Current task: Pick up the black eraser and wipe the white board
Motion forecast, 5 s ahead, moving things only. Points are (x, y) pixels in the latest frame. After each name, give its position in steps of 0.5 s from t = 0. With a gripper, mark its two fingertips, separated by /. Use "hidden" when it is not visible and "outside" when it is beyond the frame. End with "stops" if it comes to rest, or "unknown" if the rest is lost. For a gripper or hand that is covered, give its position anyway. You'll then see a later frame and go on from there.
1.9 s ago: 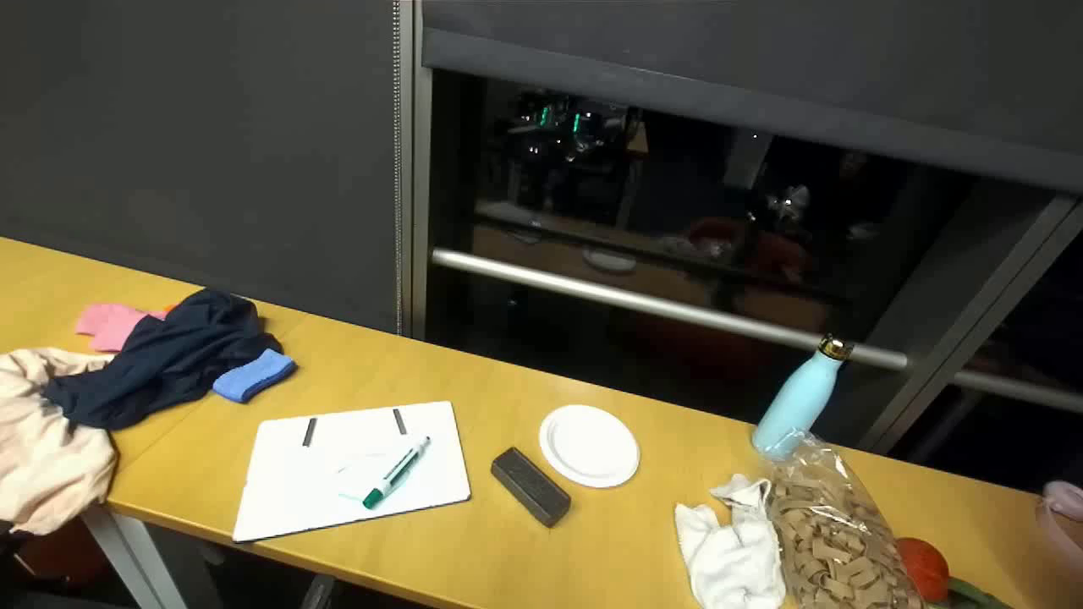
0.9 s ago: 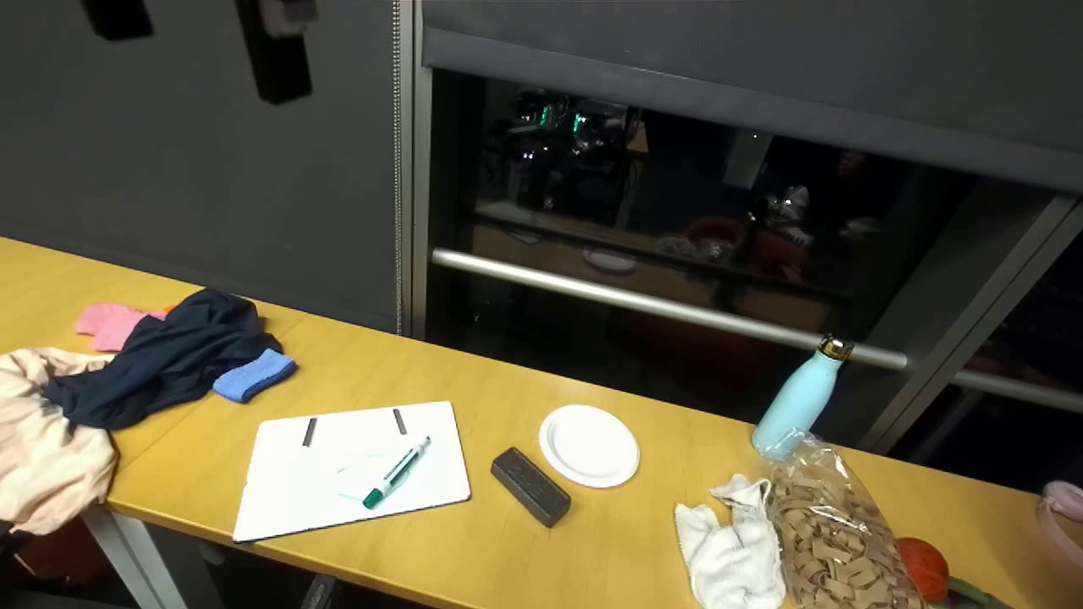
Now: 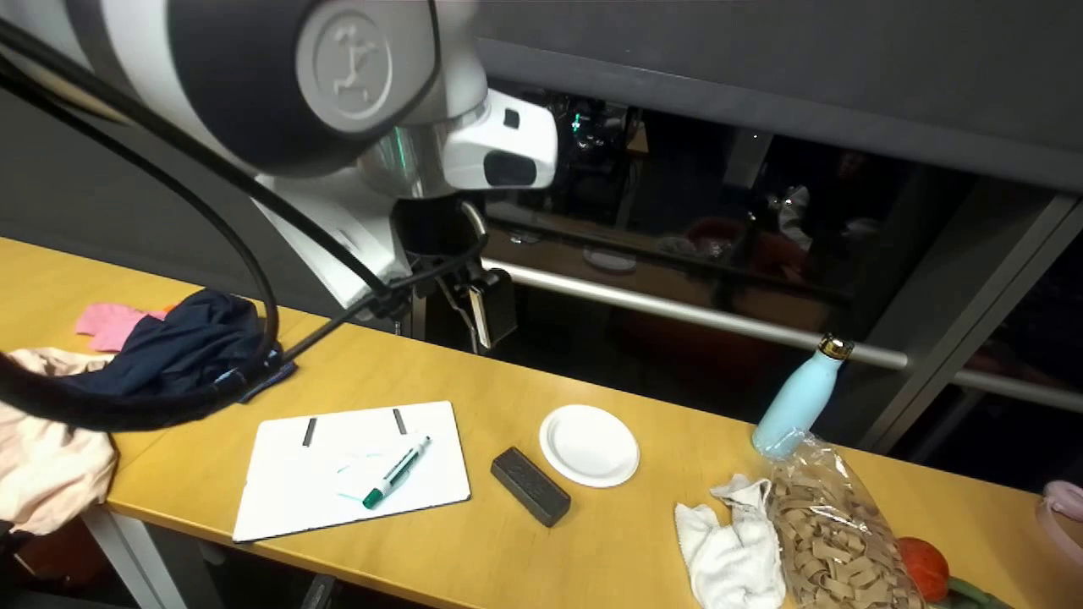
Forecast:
black eraser: (531, 485) (531, 485) (531, 485) (531, 485) (531, 485) (531, 485) (532, 484) (534, 479) (513, 463) (472, 437) (431, 411)
gripper: (484, 345)/(430, 295) (506, 384)/(466, 337) (551, 413)/(523, 367) (554, 411)/(530, 366) (536, 425)/(527, 374) (521, 450)/(523, 401) (522, 482)/(529, 434) (519, 497)/(527, 450) (522, 490)/(527, 461) (503, 450)/(504, 423) (436, 421)/(430, 393)

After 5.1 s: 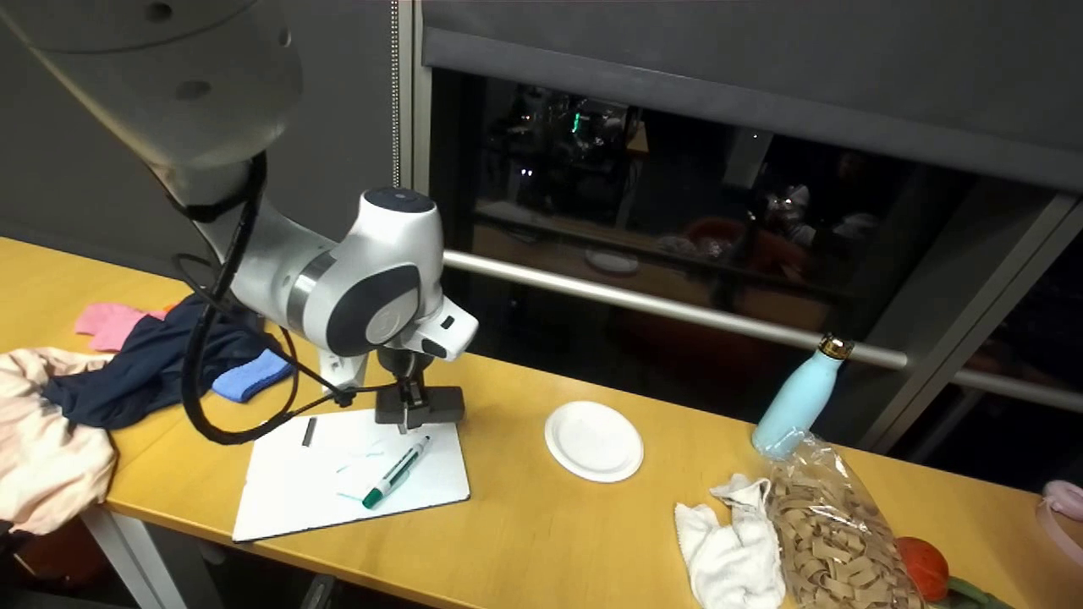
black eraser: (420, 404) (392, 418) (365, 431) (354, 440) (356, 445) (357, 450) (357, 450) (356, 451) (354, 453) (348, 461) (358, 472)
gripper: (414, 424)/(406, 397) (367, 431)/(351, 406) (356, 443)/(330, 425) (363, 454)/(332, 438) (374, 458)/(328, 434) (382, 460)/(337, 436) (384, 455)/(339, 431) (382, 454)/(339, 431) (368, 454)/(341, 440) (360, 461)/(332, 446) (362, 473)/(334, 458)

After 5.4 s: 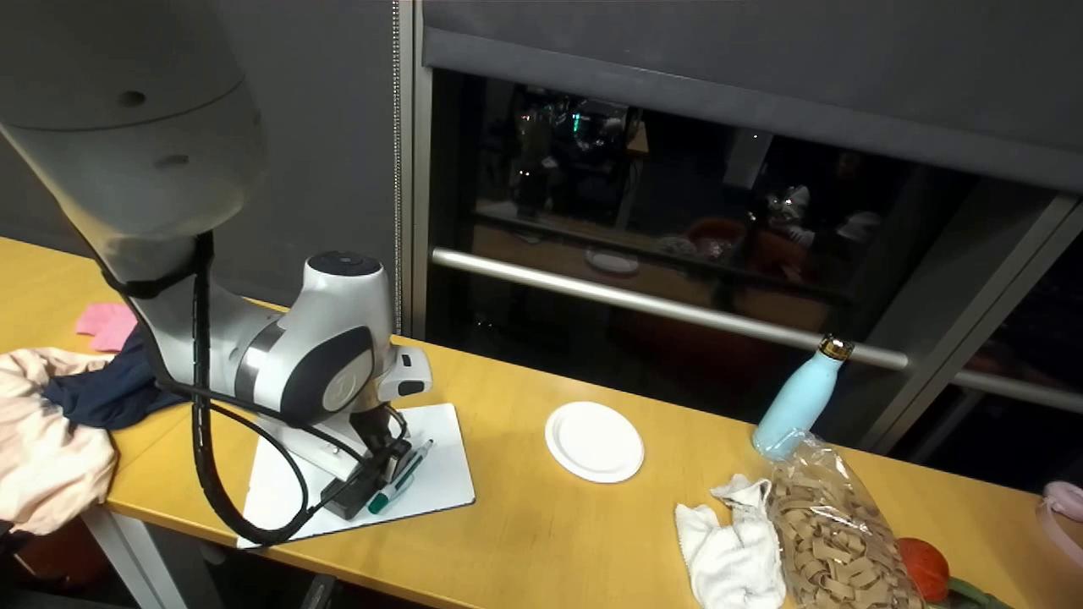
black eraser: (366, 480) (382, 487) (375, 481) (352, 471) (352, 469) (365, 487) (380, 509) (397, 502) (401, 486) (405, 475) (413, 455)
green marker: (401, 477) (416, 484) (407, 479) (395, 472) (405, 475) (418, 481) (433, 487) (458, 492) (464, 491) stops
gripper: (382, 481)/(354, 467) (400, 488)/(371, 473) (393, 482)/(365, 468) (366, 470)/(335, 458) (366, 467)/(336, 456) (390, 477)/(361, 467) (399, 507)/(368, 495) (420, 508)/(391, 492) (419, 490)/(392, 471) (422, 484)/(396, 466) (431, 461)/(406, 444)

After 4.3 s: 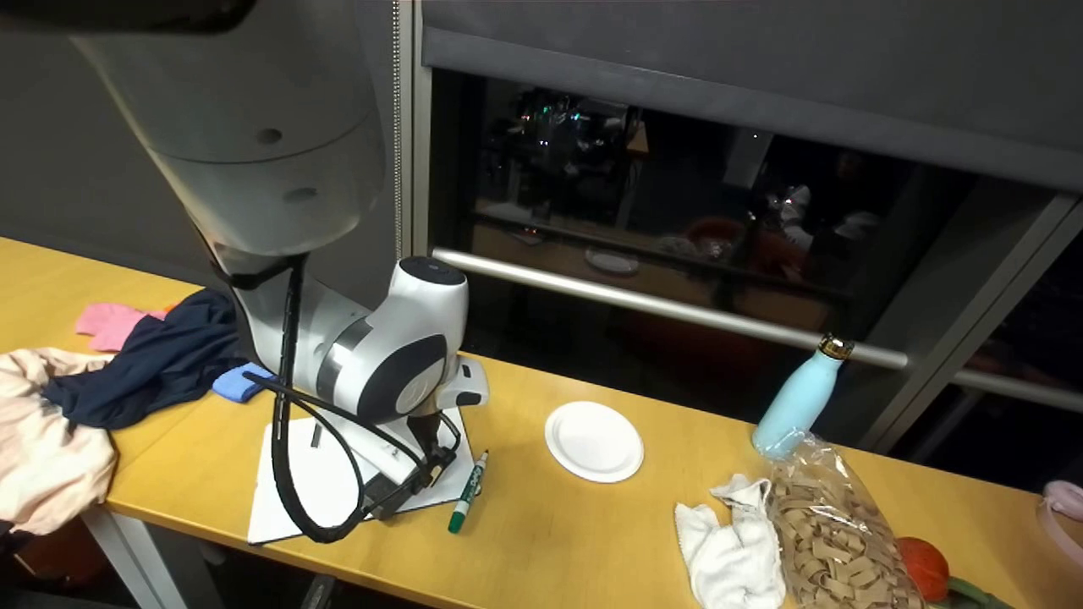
black eraser: (403, 482) (410, 462) (408, 449) (389, 453) (378, 461) (374, 467) (353, 476) (338, 485) (344, 491) (351, 497) (358, 498)
small whiteboard: (364, 469) (365, 469) (358, 468) (337, 471) (324, 477) (327, 479) stops
green marker: (469, 492) (468, 491) (461, 488) (446, 490) (438, 496) (440, 497) (440, 497) (441, 497) stops
gripper: (417, 488)/(391, 469) (431, 469)/(406, 452) (423, 452)/(398, 436) (401, 454)/(375, 439) (392, 466)/(365, 451) (396, 466)/(369, 451) (381, 470)/(353, 454) (352, 485)/(322, 470) (353, 498)/(324, 483) (370, 498)/(341, 482) (379, 498)/(351, 482)

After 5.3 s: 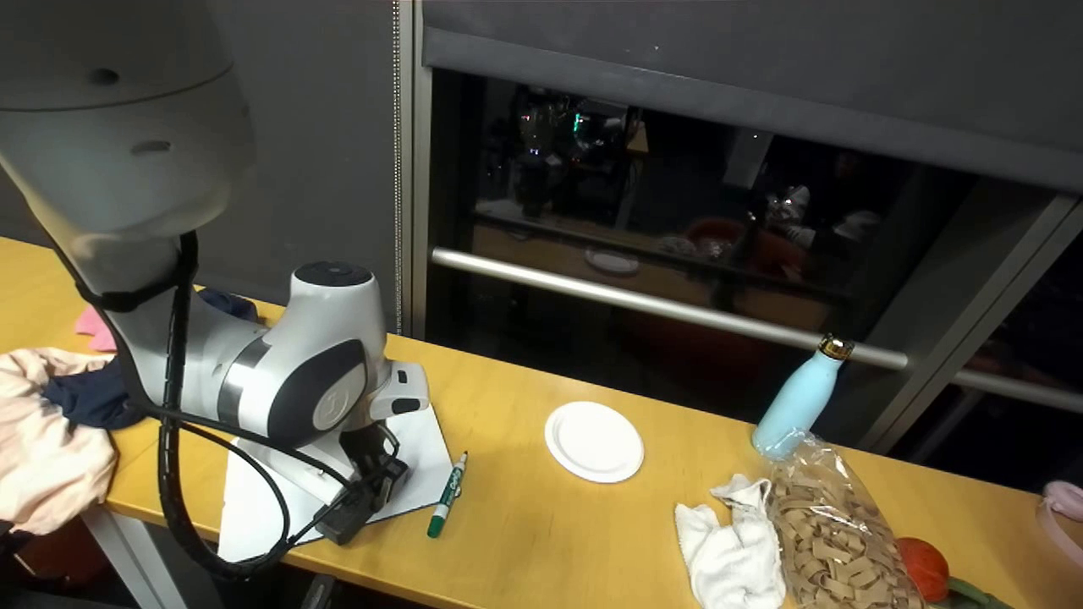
black eraser: (360, 501) (361, 483) (372, 472) (369, 474) (366, 475) (367, 475) (369, 474) (402, 457) (447, 471) (492, 503) (495, 531)
gripper: (379, 503)/(351, 487) (378, 485)/(350, 469) (388, 475)/(362, 459) (394, 483)/(367, 466) (385, 479)/(358, 463) (374, 475)/(347, 460) (387, 475)/(361, 460) (412, 463)/(386, 446) (487, 456)/(462, 438) (515, 506)/(488, 485) (511, 542)/(482, 516)

